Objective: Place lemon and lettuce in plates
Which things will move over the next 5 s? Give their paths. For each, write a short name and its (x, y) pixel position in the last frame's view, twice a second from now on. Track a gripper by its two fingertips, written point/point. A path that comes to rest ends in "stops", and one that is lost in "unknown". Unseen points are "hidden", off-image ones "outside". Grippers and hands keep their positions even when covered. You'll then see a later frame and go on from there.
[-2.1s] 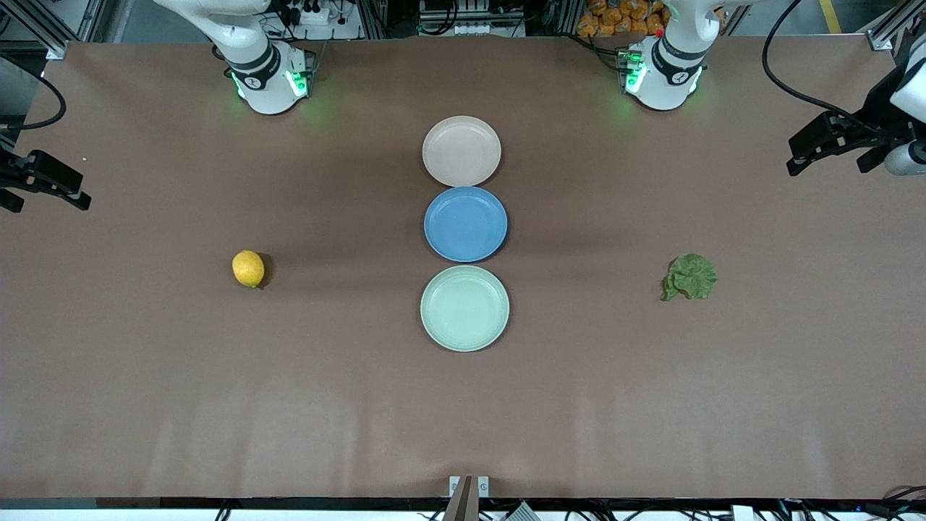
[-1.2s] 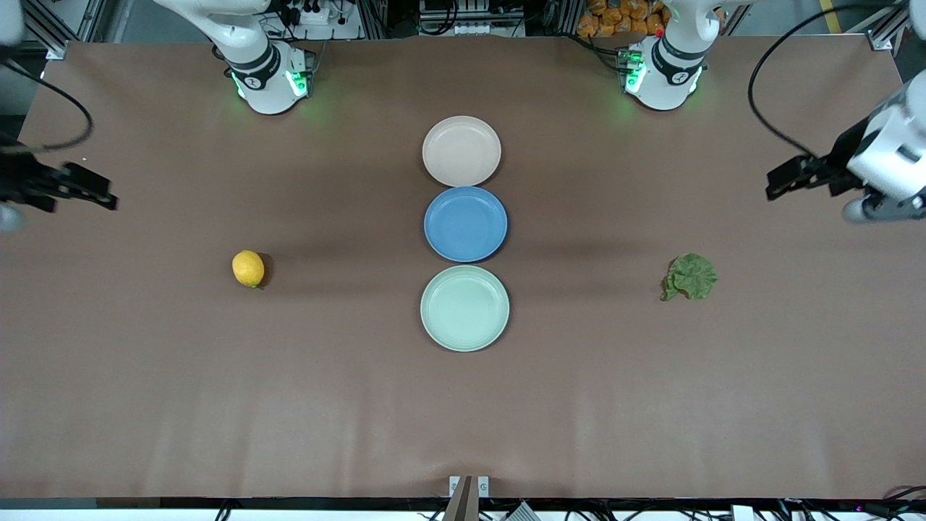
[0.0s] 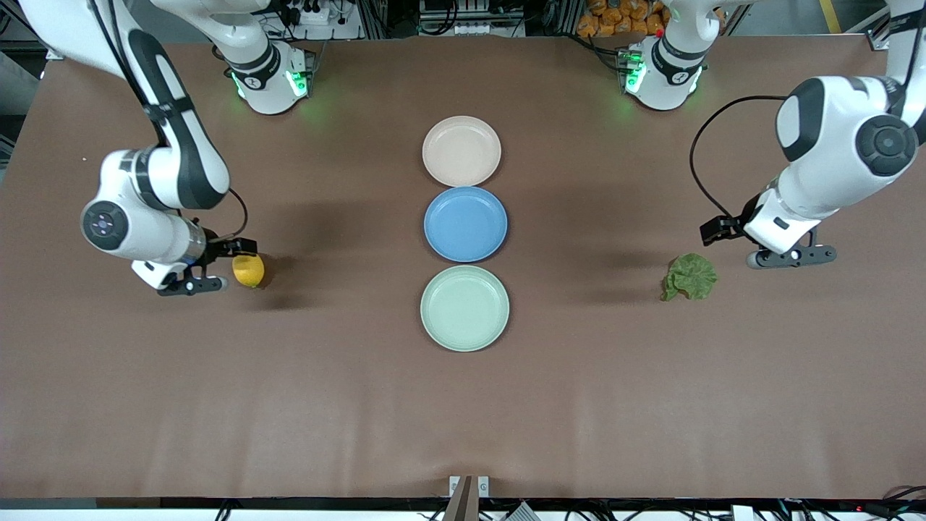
yellow lemon: (249, 269) (249, 269) (250, 269) (252, 269) (255, 268) (295, 248) (351, 224) (401, 196) (441, 166) stops
green lettuce leaf: (690, 276) (690, 277) (689, 278) (689, 279) (687, 281) (686, 284) (685, 289) (685, 296) (664, 296) (600, 295) (532, 297)
robot's left gripper: (706, 243)/(750, 239) (683, 261)/(723, 258) (678, 265)/(718, 265) (679, 270)/(713, 269) (675, 276)/(702, 275) (680, 279)/(691, 279) (689, 287)/(691, 287) (696, 290)/(698, 290) (676, 289)/(678, 289) (597, 283)/(599, 283) (536, 288)/(538, 288)
robot's right gripper: (214, 257)/(252, 252) (231, 272)/(267, 268) (232, 271)/(267, 267) (238, 271)/(264, 267) (239, 272)/(265, 268) (280, 250)/(306, 245) (332, 225)/(359, 223) (387, 193)/(414, 195) (434, 159)/(459, 165) (445, 147)/(468, 156) (441, 139)/(472, 153)

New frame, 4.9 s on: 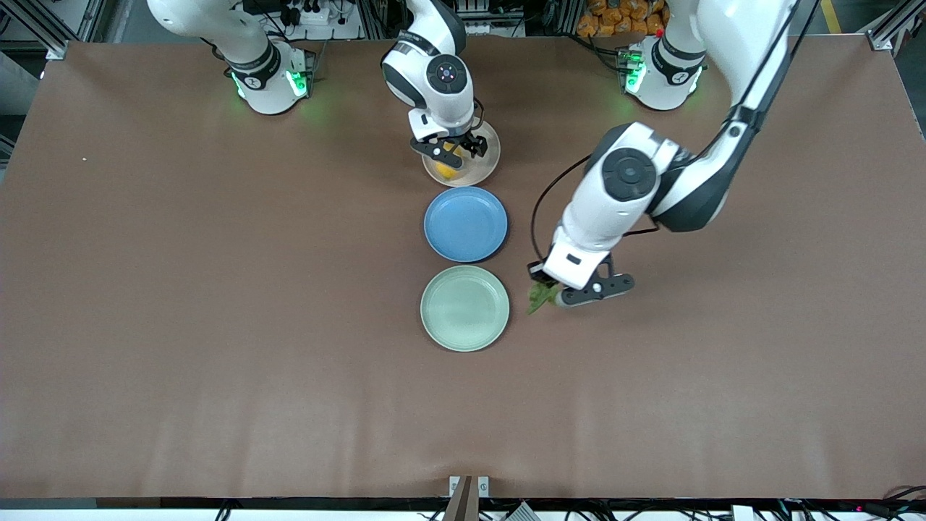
green lettuce leaf: (544, 294) (503, 305) (476, 304) stops
robot's left gripper: (548, 283)/(550, 283) (506, 294)/(508, 293) (477, 295)/(479, 294) (470, 293)/(471, 293) (459, 299)/(481, 291) (461, 308)/(498, 294) (504, 295)/(548, 279) (588, 270)/(639, 260) (658, 236)/(715, 228) (698, 208)/(756, 197) (743, 194)/(802, 184)
robot's right gripper: (442, 139)/(473, 153) (424, 157)/(457, 170) (379, 188)/(414, 197) (335, 215)/(369, 223) (273, 239)/(307, 245) (227, 247)/(259, 250) (210, 264)/(245, 265) (148, 282)/(191, 283) (110, 260)/(158, 261) (134, 229)/(183, 227) (81, 222)/(136, 223)

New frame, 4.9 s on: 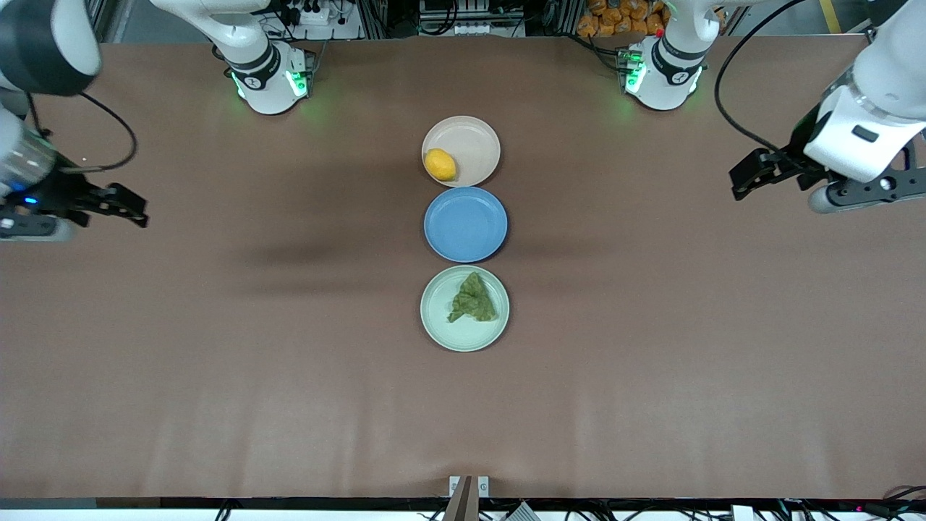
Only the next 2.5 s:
robot's left gripper: (739, 195)/(798, 185) (769, 185)/(830, 174) (770, 183)/(831, 175) (772, 180)/(834, 172) stops
robot's right gripper: (90, 222)/(144, 222) (28, 207)/(90, 209) (6, 191)/(69, 194) stops

